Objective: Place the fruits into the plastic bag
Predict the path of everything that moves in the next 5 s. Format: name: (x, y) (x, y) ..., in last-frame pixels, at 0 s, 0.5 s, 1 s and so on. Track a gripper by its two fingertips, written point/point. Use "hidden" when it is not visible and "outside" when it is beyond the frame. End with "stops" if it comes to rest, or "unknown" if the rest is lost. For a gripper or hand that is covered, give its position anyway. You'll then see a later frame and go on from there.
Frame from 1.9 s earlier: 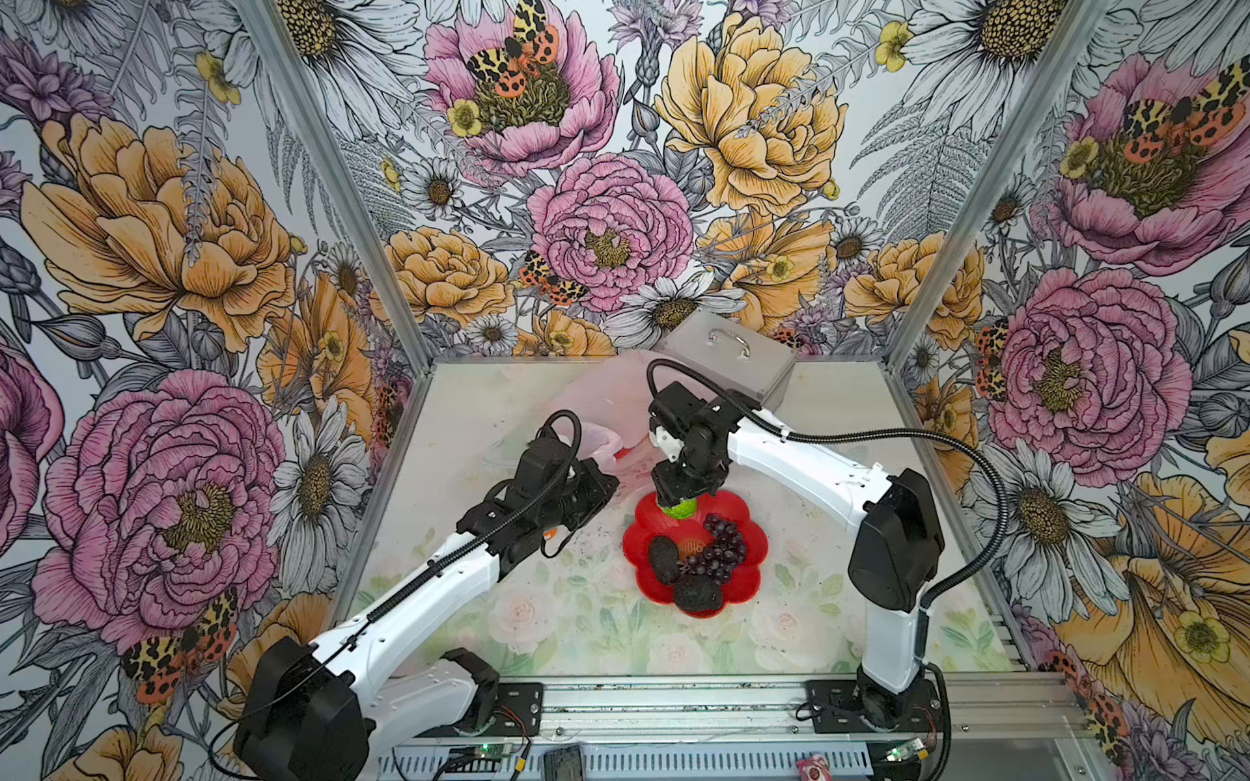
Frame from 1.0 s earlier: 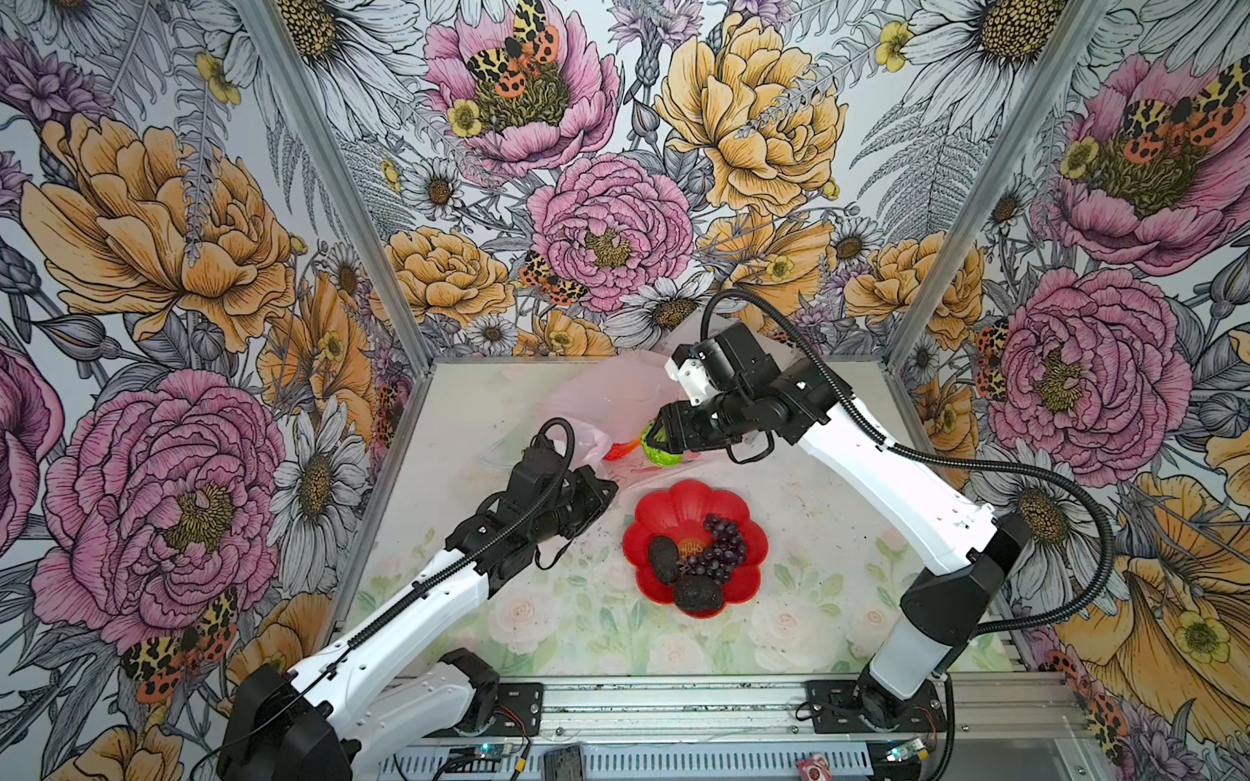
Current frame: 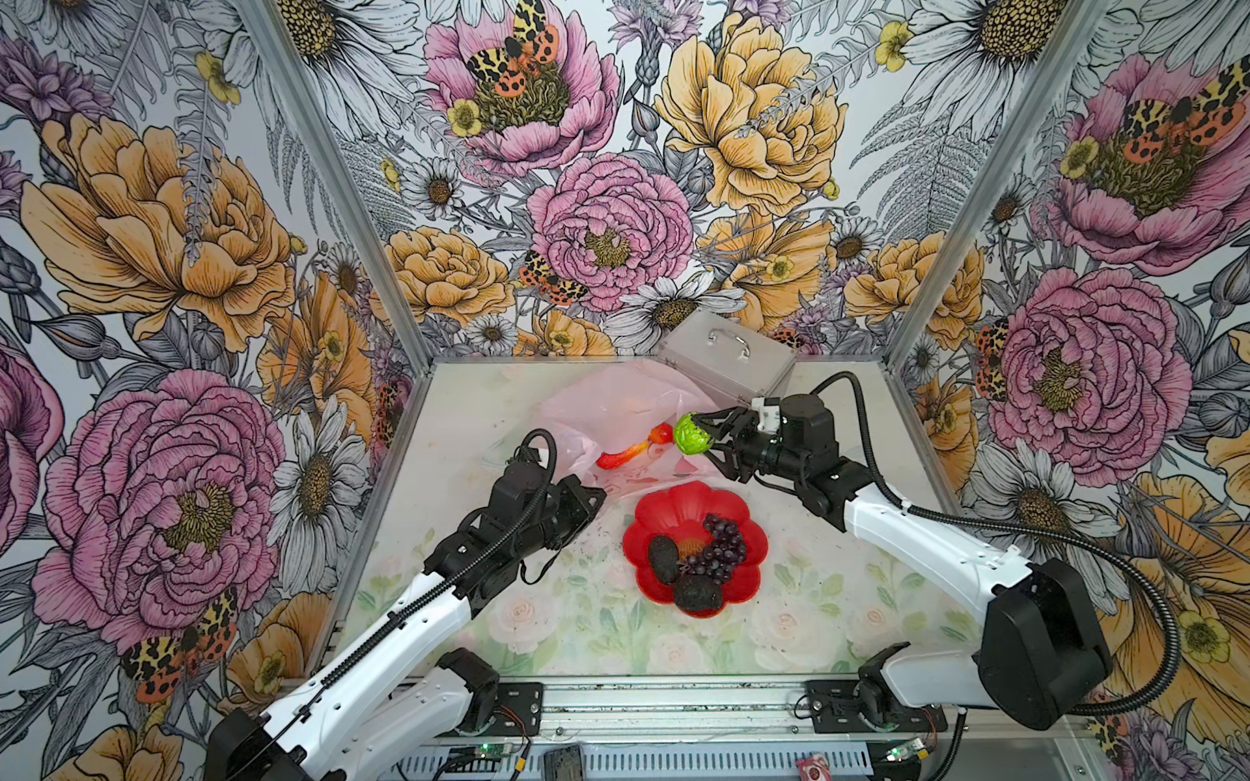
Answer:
green fruit: (693, 433) (656, 440) (623, 444) (609, 441) hidden hidden hidden hidden hidden hidden hidden
robot's left gripper: (604, 494)/(604, 494) (601, 496)/(601, 496) (601, 490)/(602, 489) (604, 491)/(604, 491) (599, 485)/(600, 485) (598, 478)/(599, 477) (603, 476)/(604, 475) (601, 470)/(601, 470) (600, 465)/(600, 465) (619, 471)/(620, 470) (620, 468)/(620, 467)
robot's right gripper: (692, 420)/(698, 446) (655, 429)/(663, 454) (615, 428)/(624, 452) (590, 417)/(597, 442) (582, 410)/(588, 436) (591, 382)/(595, 423) (596, 379)/(600, 420) (598, 401)/(611, 441) (629, 424)/(649, 460) (668, 449)/(699, 470) (664, 509)/(705, 505)

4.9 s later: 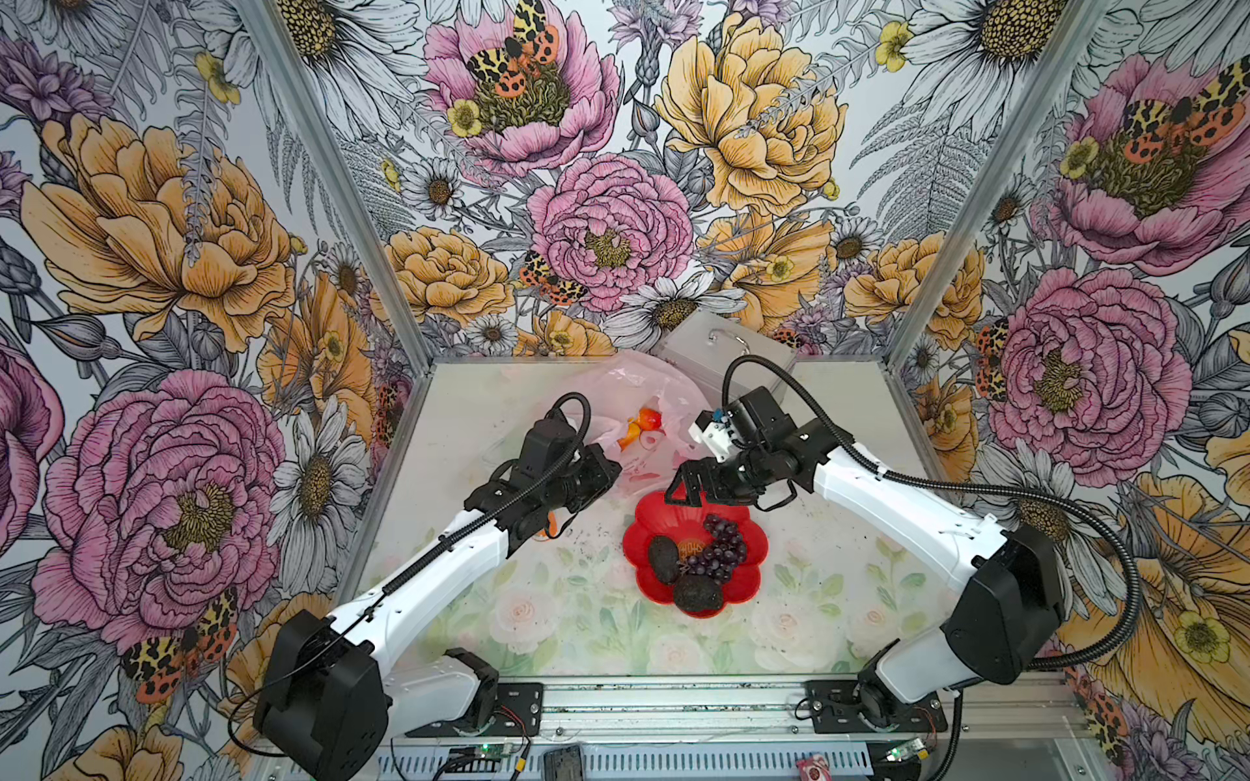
dark oval avocado: (664, 558) (664, 558) (664, 558) (664, 558) (664, 558) (664, 551) (666, 516) (668, 480) (685, 467) (682, 451) (660, 441)
robot's left gripper: (620, 468)/(621, 468) (615, 471)/(616, 471) (606, 480)/(607, 480) (603, 488)/(603, 487) (603, 489)/(603, 488) (602, 489)/(602, 489) (601, 489)/(602, 489) (602, 490)/(602, 489) (603, 491)/(604, 491) (608, 492)/(609, 491) (619, 491)/(619, 491)
robot's right gripper: (667, 499)/(707, 498) (653, 533)/(691, 523) (645, 549)/(680, 537) (647, 562)/(680, 549) (649, 566)/(677, 555) (650, 560)/(672, 551) (641, 531)/(664, 525) (655, 477)/(677, 480) (683, 457)/(697, 474) (676, 438)/(680, 461) (653, 427)/(657, 450)

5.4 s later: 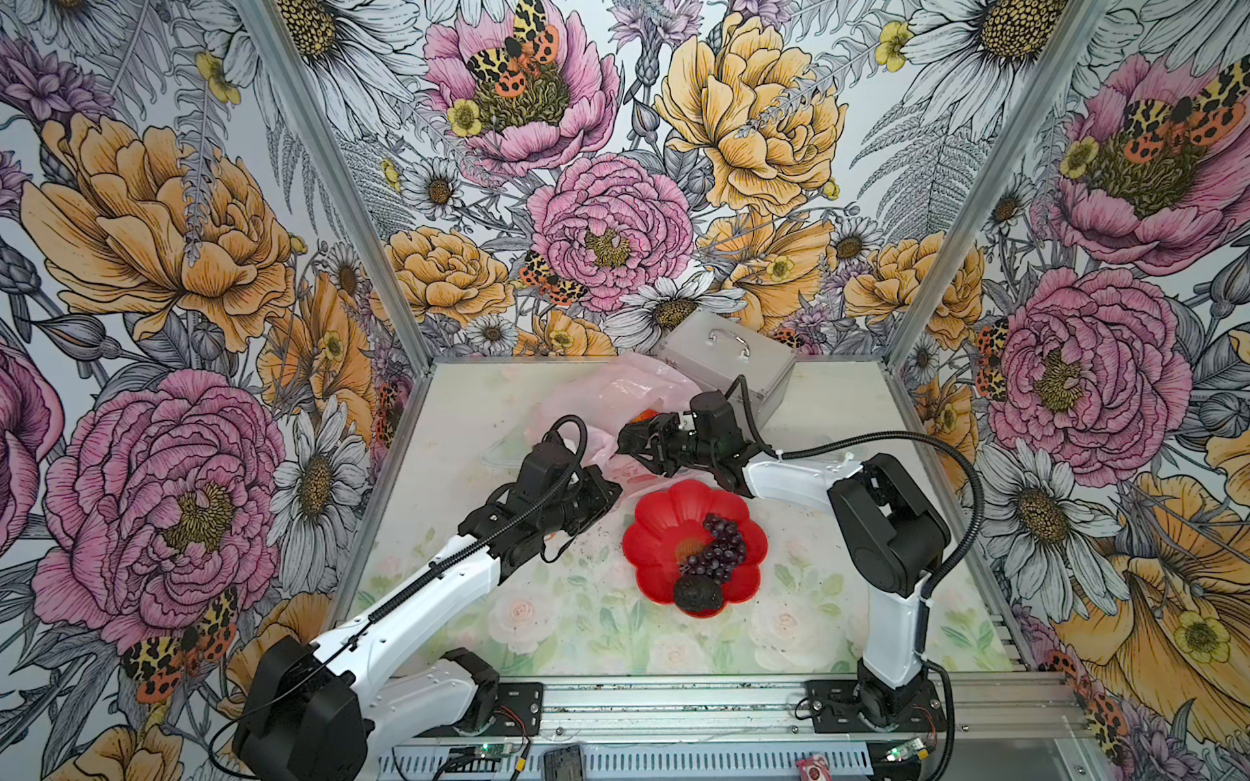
robot's right gripper: (624, 429)/(628, 451) (602, 420)/(607, 442) (602, 398)/(607, 426) (603, 394)/(613, 434) (603, 409)/(621, 447) (628, 422)/(656, 450) (660, 446)/(697, 453) (691, 486)/(733, 478) (682, 562)/(719, 537) (680, 601)/(710, 569) (682, 609)/(710, 574)

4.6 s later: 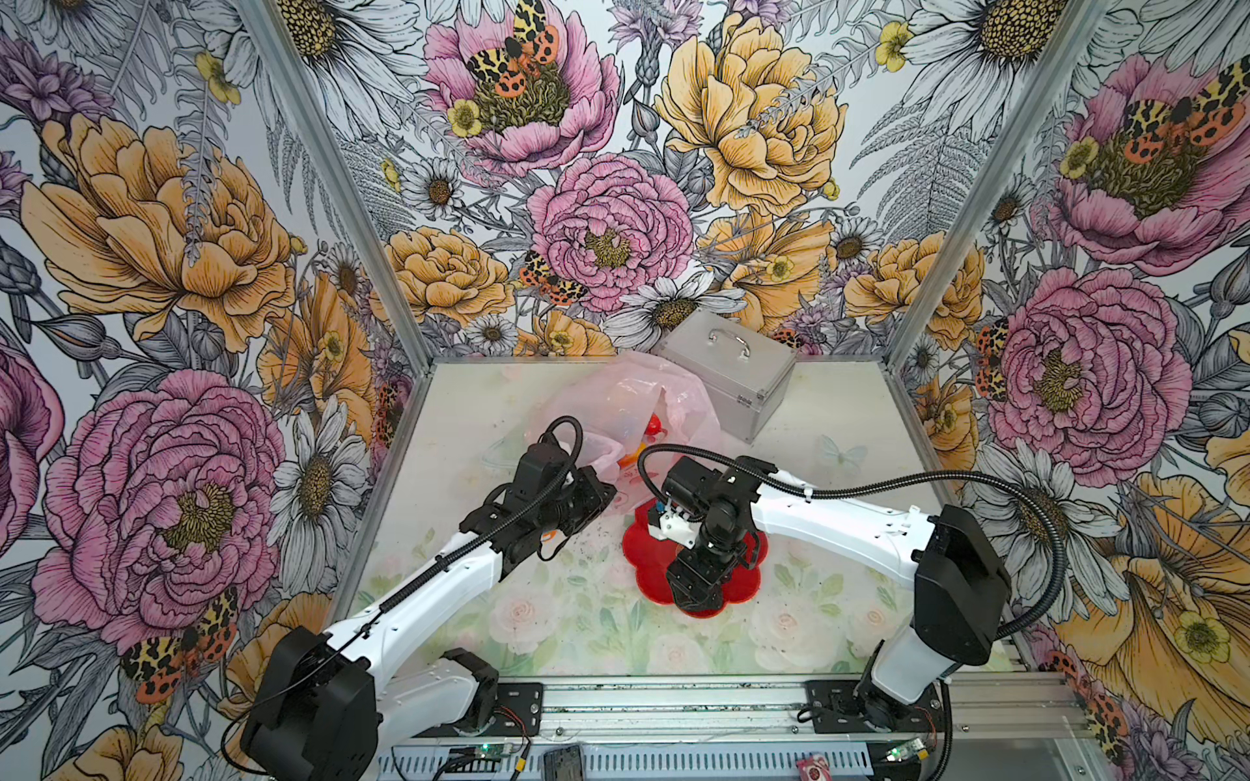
dark round fruit: (697, 594) (695, 594) (695, 589) (695, 584) (696, 576) (697, 566) (697, 557) (695, 533) (694, 494) (694, 455) (681, 438)
robot's right gripper: (680, 604)/(709, 570) (684, 610)/(711, 575) (692, 603)/(712, 576) (693, 601)/(711, 577) (691, 590)/(710, 568) (689, 579)/(709, 559) (685, 566)/(707, 549) (684, 542)/(707, 529) (681, 511)/(704, 506) (680, 454)/(700, 461) (700, 407)/(710, 427)

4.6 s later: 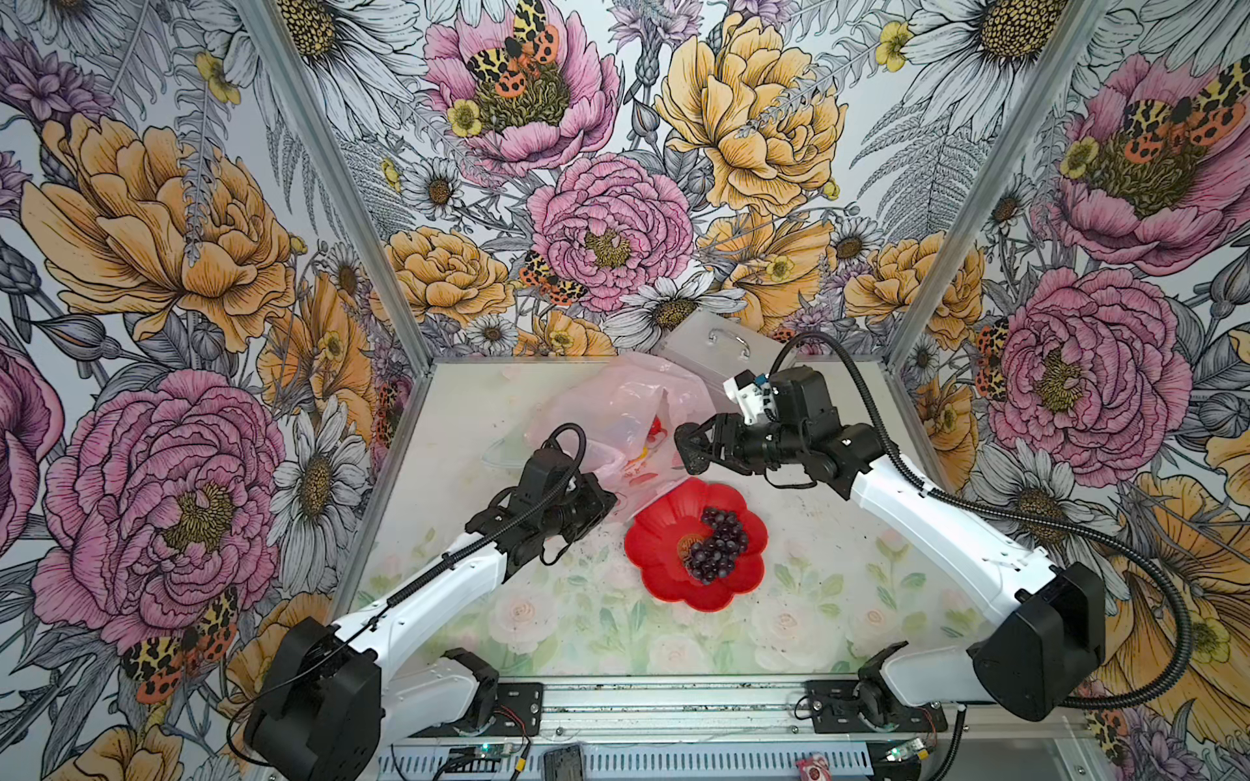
dark round fruit: (693, 447) (678, 436) (662, 425) (646, 414) (644, 405) stops
robot's right gripper: (683, 441)/(701, 451) (697, 405)/(706, 427) (669, 426)/(677, 449) (619, 408)/(627, 431) (628, 383)/(635, 405) (640, 376)/(652, 415) (631, 378)/(647, 415) (630, 371)/(651, 402) (659, 372)/(686, 387) (697, 377)/(741, 356) (733, 396)/(784, 377)

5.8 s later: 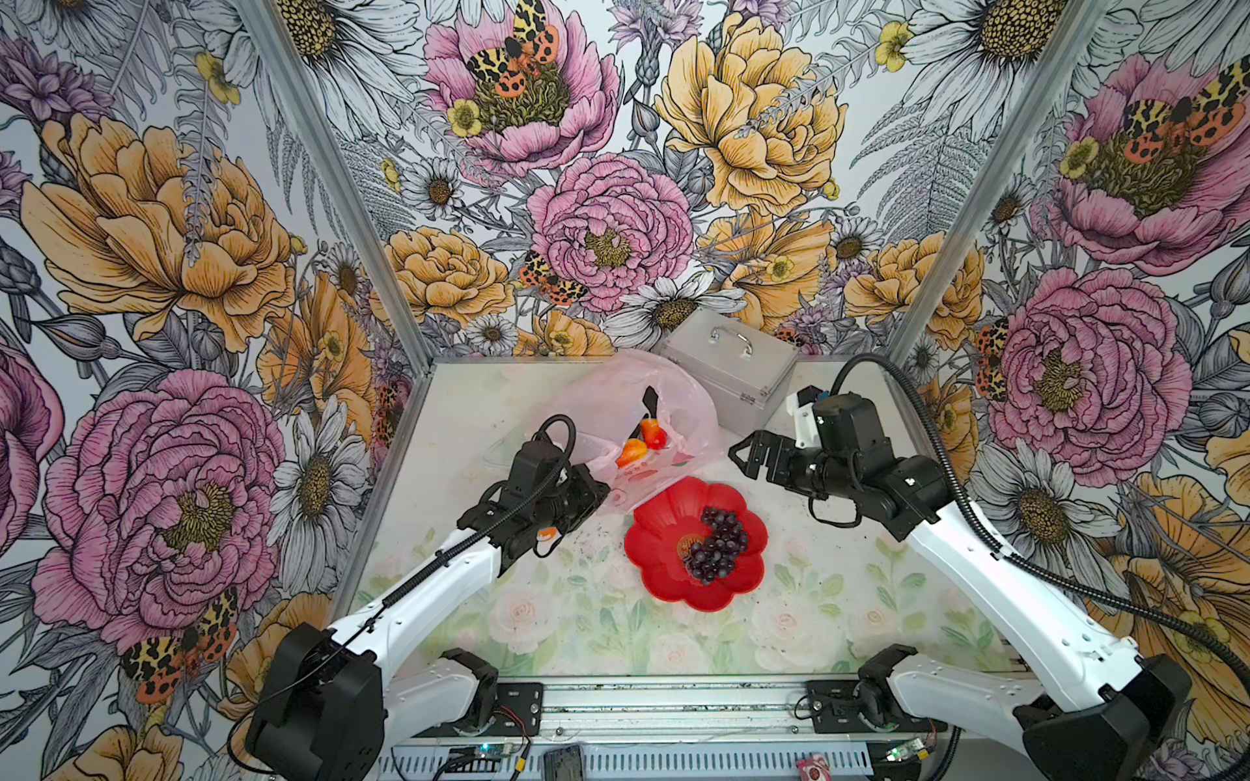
purple grape bunch: (717, 547) (717, 547) (717, 547) (717, 547) (712, 548) (707, 550) (700, 548) (691, 543) (685, 537) (697, 488) (708, 435)
robot's left gripper: (609, 489)/(609, 489) (609, 496)/(610, 495) (600, 503)/(600, 503) (591, 506)/(591, 506) (584, 507)/(585, 507) (580, 511)/(580, 510) (573, 516)/(574, 516) (566, 514)/(567, 514) (566, 514)/(566, 513) (568, 510)/(569, 509) (575, 507)/(576, 506)
robot's right gripper: (730, 454)/(774, 469) (723, 507)/(766, 536) (707, 523)/(750, 553) (699, 535)/(741, 566) (695, 539)/(737, 571) (686, 537)/(727, 568) (675, 536)/(712, 562) (674, 540)/(701, 556) (678, 538)/(692, 545) (686, 486)/(698, 492) (700, 446)/(710, 451)

